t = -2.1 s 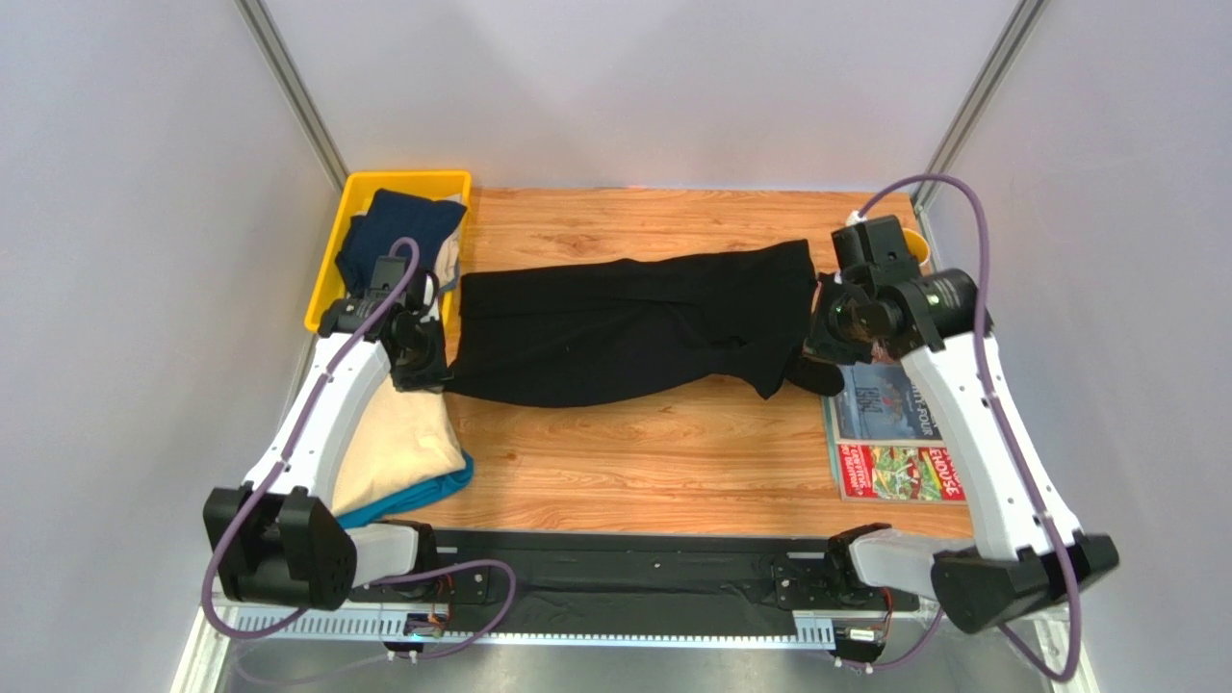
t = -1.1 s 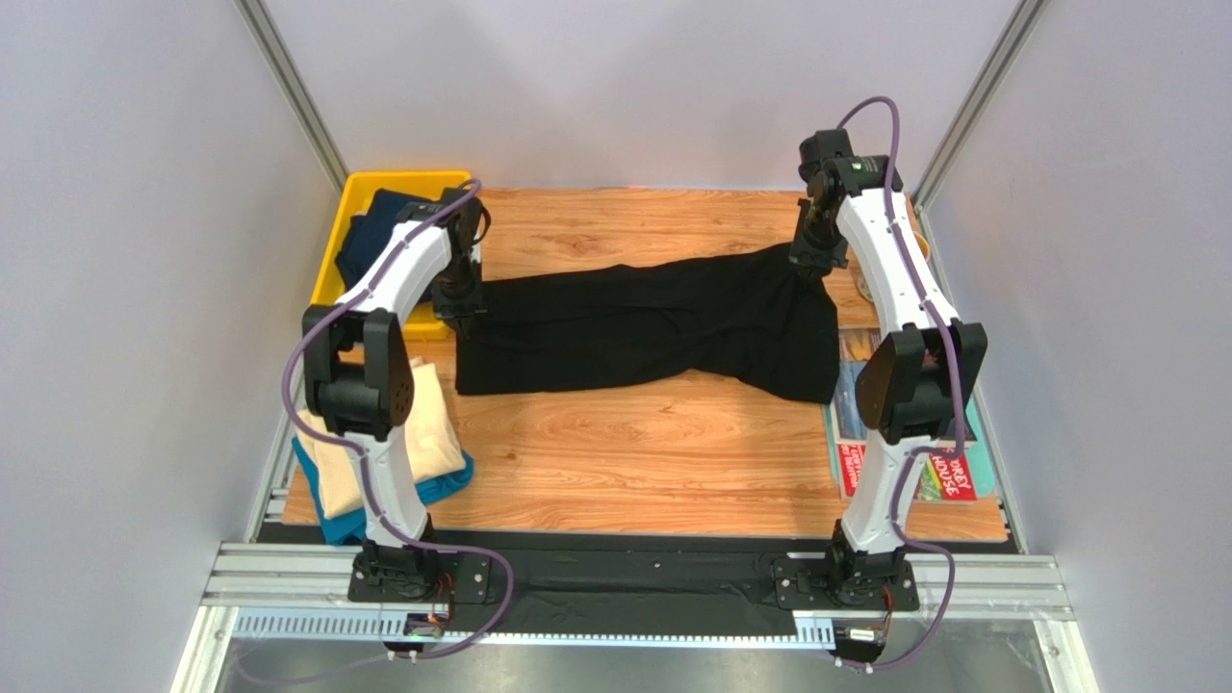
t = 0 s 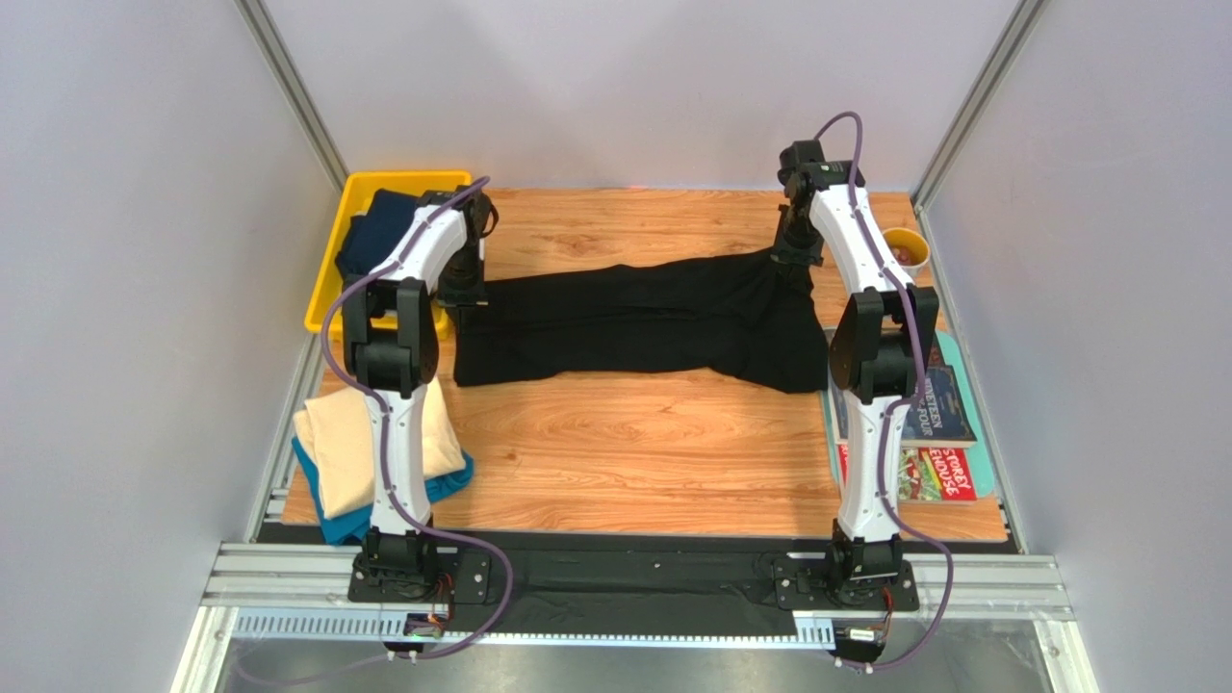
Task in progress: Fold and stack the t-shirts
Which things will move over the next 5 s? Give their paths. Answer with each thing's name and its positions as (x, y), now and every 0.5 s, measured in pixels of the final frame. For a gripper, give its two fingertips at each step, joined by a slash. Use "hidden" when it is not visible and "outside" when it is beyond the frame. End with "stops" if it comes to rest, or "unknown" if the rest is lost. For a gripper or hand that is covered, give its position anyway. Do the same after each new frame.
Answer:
robot's left gripper: (461, 330)/(461, 330) (450, 330)/(458, 330) (455, 302)/(463, 302) (523, 314)/(531, 315) (524, 325)/(532, 326) (529, 334)/(535, 335) (521, 355)/(521, 355) (511, 369)/(511, 369) (502, 365)/(503, 365) (515, 367)/(516, 367) (518, 391)/(518, 391)
robot's right gripper: (790, 279)/(790, 279) (783, 272)/(793, 275) (799, 270)/(813, 274) (792, 301)/(806, 305) (780, 320)/(794, 324) (776, 348)/(789, 351) (786, 344)/(786, 344) (788, 326)/(788, 326) (792, 295)/(802, 299) (754, 334)/(765, 337) (752, 334)/(752, 334)

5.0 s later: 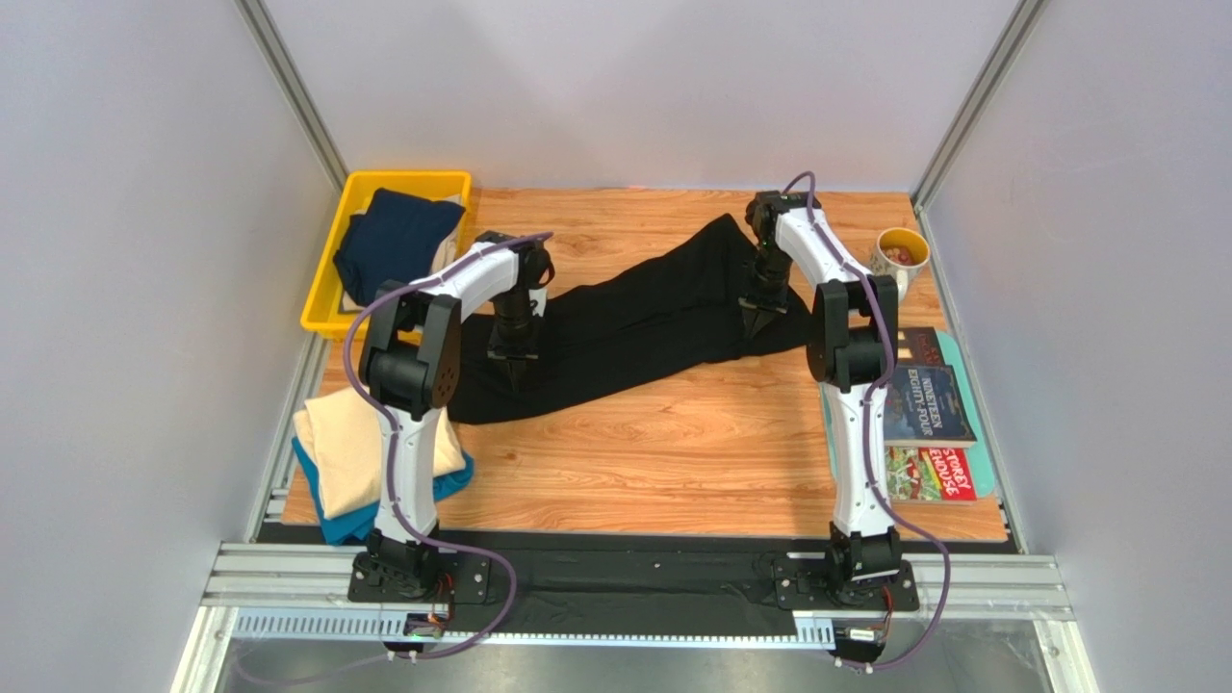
black t-shirt: (633, 329) (633, 325) (633, 327) (633, 325) (628, 325) (626, 331) (660, 346) (701, 346) stops
robot's left gripper: (517, 390)/(517, 390) (547, 412)/(547, 412) (594, 434)/(594, 434) (642, 439)/(642, 439) (585, 391)/(585, 392) (574, 402)/(574, 402) (626, 429)/(626, 429) (674, 438)/(675, 439) (635, 362)/(642, 365) (574, 414)/(586, 418) (582, 446)/(594, 448)
robot's right gripper: (752, 337)/(752, 337) (755, 307)/(755, 307) (740, 271)/(740, 271) (733, 257)/(740, 262) (698, 297)/(710, 303) (687, 337)/(690, 338) (722, 338)/(722, 338) (756, 329)/(767, 332) (756, 327)/(776, 335) (744, 441)/(774, 456) (730, 477)/(759, 493)

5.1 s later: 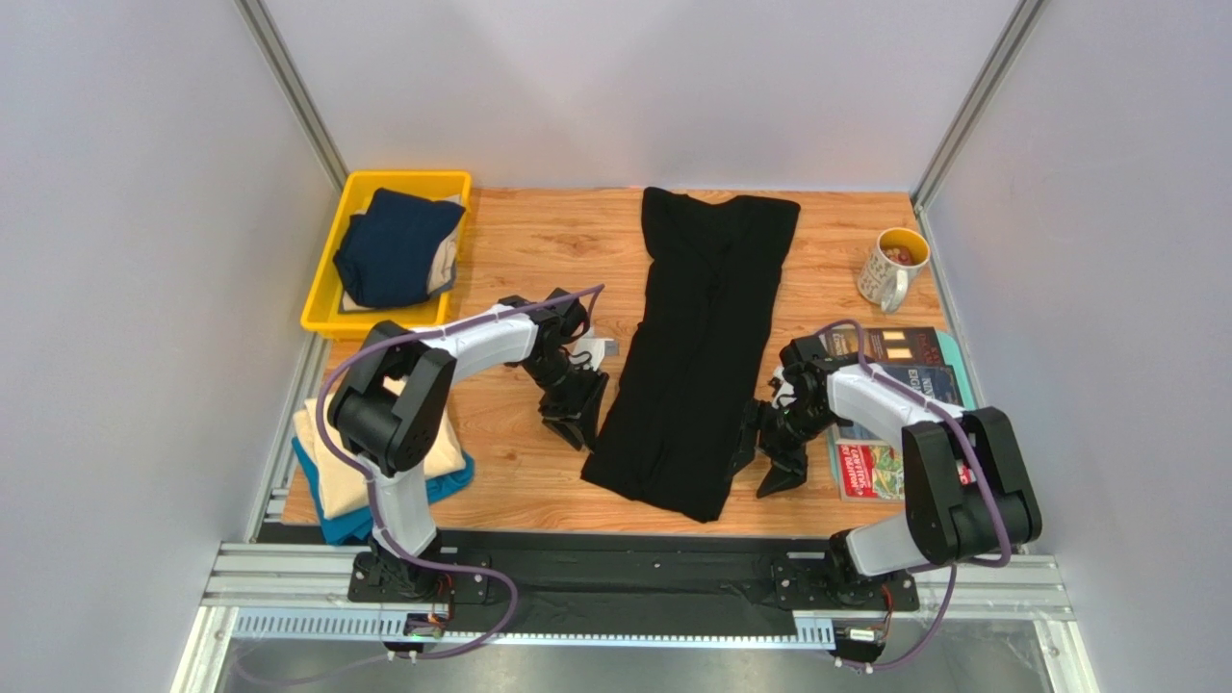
black t-shirt: (701, 346) (701, 346) (699, 345) (697, 343) (699, 340) (705, 310) (712, 294) (716, 288) stops
robot's left gripper: (583, 448)/(595, 450) (586, 459)/(598, 459) (592, 475)/(600, 474) (595, 480)/(595, 480) (595, 455)/(595, 455) (627, 357)/(627, 357) (636, 331)/(636, 331) (646, 307)/(646, 307) (657, 301)/(657, 301) (653, 290)/(653, 290) (642, 287)/(651, 288)
robot's right gripper: (726, 477)/(756, 493) (705, 490)/(734, 507) (694, 491)/(713, 501) (693, 491)/(693, 491) (714, 489)/(714, 489) (718, 423)/(718, 423) (746, 356)/(746, 356) (748, 340)/(748, 340) (754, 332)/(754, 332) (748, 320)/(750, 321) (753, 305)/(770, 310)

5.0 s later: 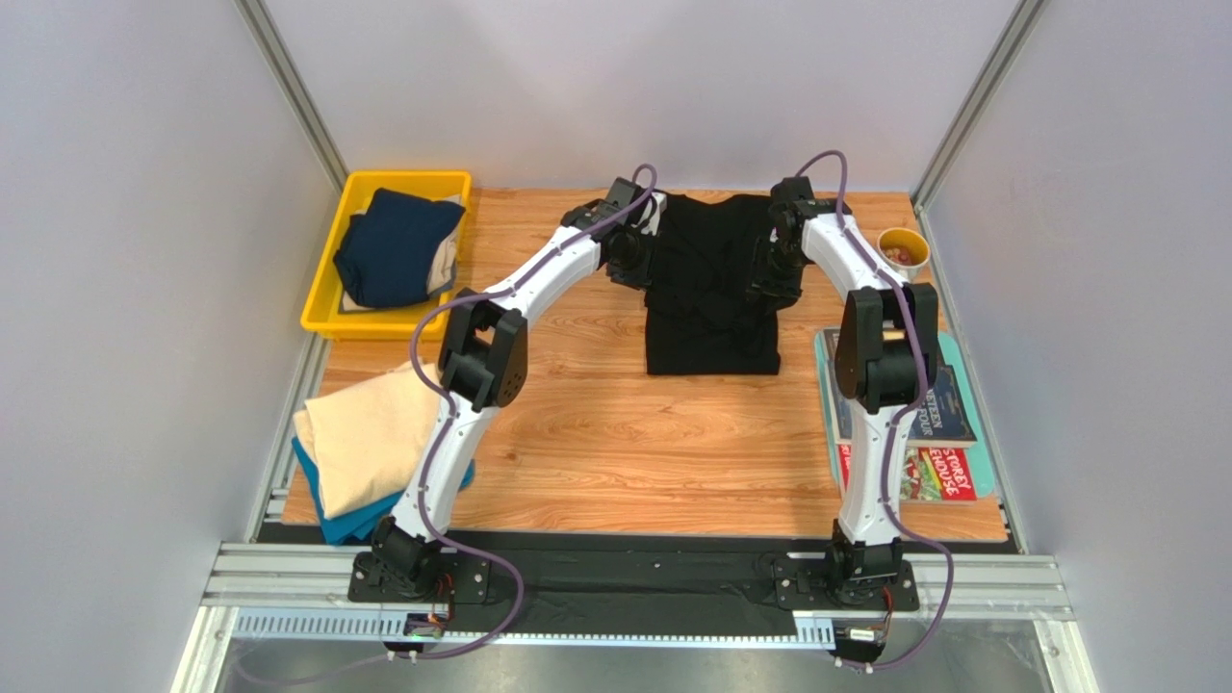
black t-shirt: (716, 283) (716, 283) (716, 283) (716, 284) (714, 290) (699, 323) (672, 354) stops
robot's left gripper: (643, 287)/(652, 289) (627, 319)/(637, 320) (673, 333)/(681, 336) (677, 341)/(685, 343) (677, 346)/(677, 346) (652, 389)/(652, 389) (609, 424)/(609, 424) (588, 394)/(591, 395) (577, 401)/(579, 401) (577, 401)/(579, 401) (580, 386)/(582, 387)
robot's right gripper: (752, 306)/(768, 311) (761, 302)/(778, 309) (768, 319)/(787, 326) (744, 345)/(762, 351) (750, 365)/(761, 368) (733, 407)/(744, 409) (707, 436)/(728, 439) (684, 417)/(711, 419) (689, 426)/(715, 425) (701, 420)/(701, 420) (700, 378)/(700, 378)

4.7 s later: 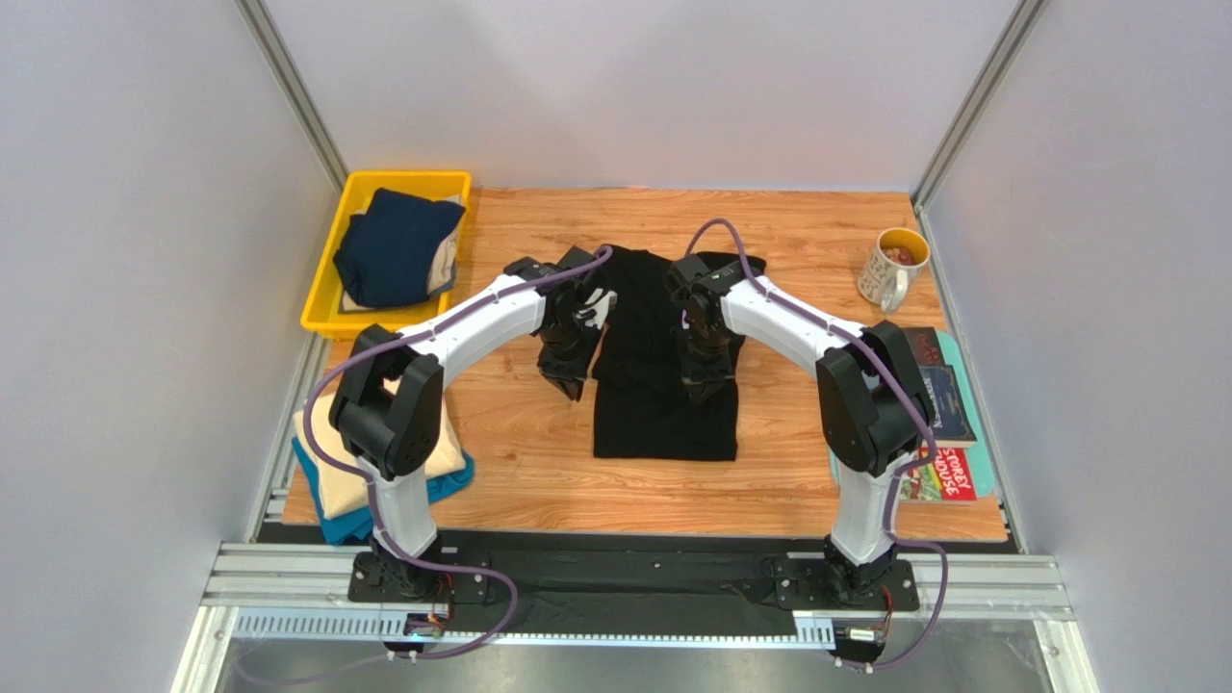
robot's left gripper: (577, 398)/(579, 398) (580, 385)/(582, 385) (580, 376)/(582, 376) (581, 376)/(587, 377) (596, 400)/(607, 401) (597, 412)/(608, 412) (596, 420)/(609, 419) (604, 423)/(618, 421) (608, 430)/(621, 426) (616, 437)/(629, 433) (620, 438)/(620, 438)
robot's right gripper: (696, 402)/(696, 402) (717, 358)/(717, 358) (717, 348)/(727, 350) (745, 323)/(769, 330) (738, 385)/(765, 393) (740, 422)/(768, 430) (737, 431)/(770, 440) (736, 432)/(769, 441) (736, 433)/(767, 442) (729, 442)/(753, 451) (730, 453)/(730, 453)

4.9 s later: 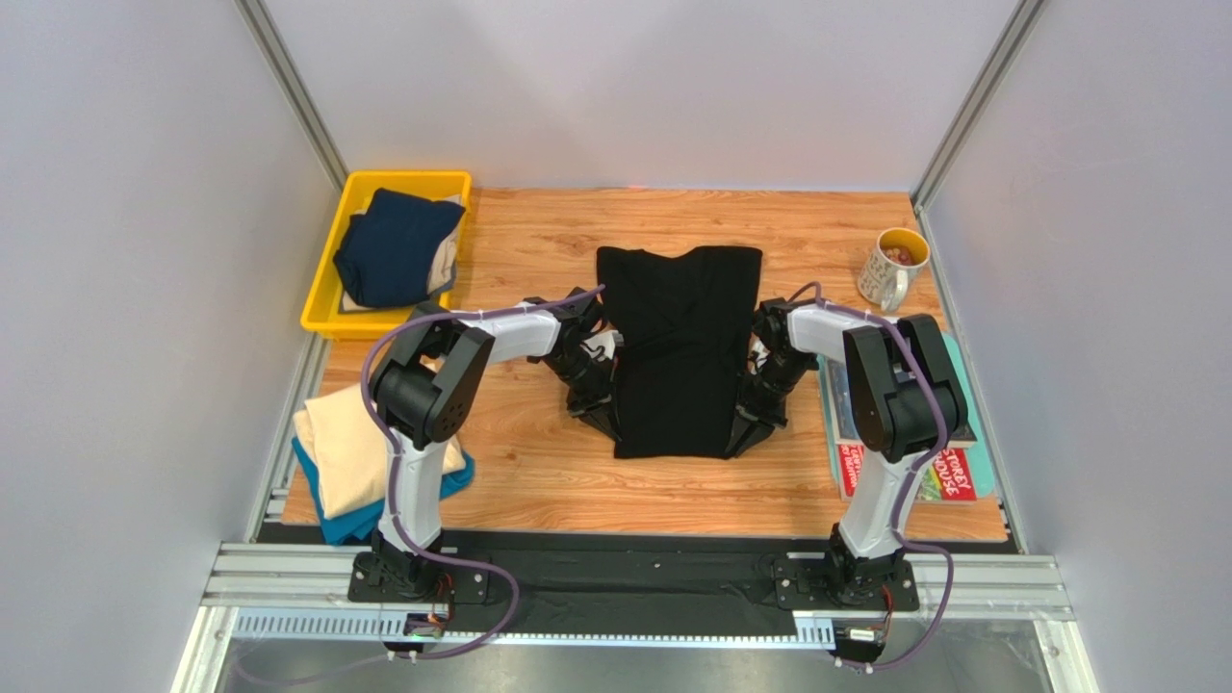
black t-shirt: (680, 350) (676, 347) (676, 313) (680, 285) (685, 266) (685, 243) (683, 244) (676, 282) (665, 335) (670, 342) (680, 332)
robot's left gripper: (621, 439)/(621, 439) (610, 432)/(610, 432) (603, 361)/(603, 361) (621, 278)/(621, 278) (622, 255)/(622, 255) (621, 219)/(621, 219) (632, 239)/(632, 239) (631, 320)/(631, 320) (608, 388)/(608, 388) (620, 326)/(620, 326) (638, 268)/(638, 268)
robot's right gripper: (729, 452)/(733, 453) (729, 441)/(729, 441) (726, 375)/(726, 375) (723, 275)/(723, 275) (727, 264)/(727, 264) (722, 233)/(722, 233) (725, 247)/(725, 247) (713, 296)/(713, 296) (688, 379)/(688, 379) (711, 359)/(711, 359) (733, 319)/(733, 319)

